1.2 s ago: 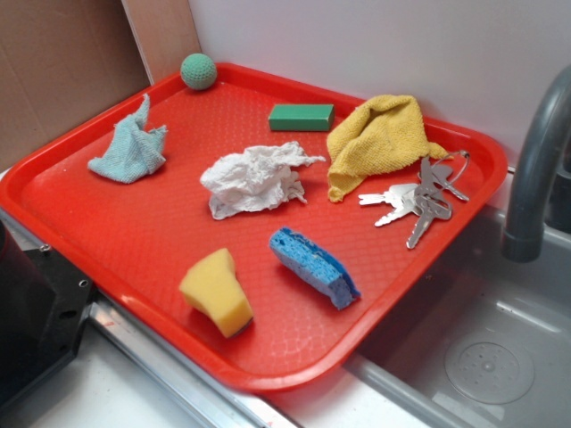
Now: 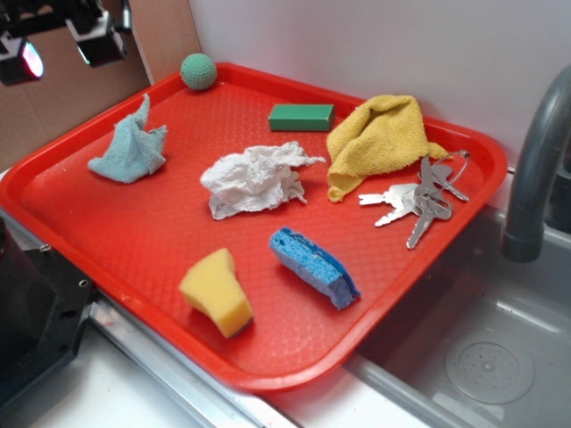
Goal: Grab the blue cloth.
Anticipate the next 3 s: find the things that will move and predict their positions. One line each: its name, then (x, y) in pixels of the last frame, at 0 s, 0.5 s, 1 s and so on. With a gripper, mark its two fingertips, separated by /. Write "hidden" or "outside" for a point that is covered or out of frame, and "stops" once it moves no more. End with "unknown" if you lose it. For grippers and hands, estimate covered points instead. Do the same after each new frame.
light blue cloth: (129, 148) (130, 150) (131, 151) (132, 153) (119, 163) (74, 175) (25, 153)
robot's right gripper: (44, 67)/(110, 55) (90, 128)/(151, 113) (100, 155)/(159, 145) (119, 161)/(156, 155) (137, 159)/(154, 156) (120, 156)/(135, 155) (66, 67)/(77, 67)

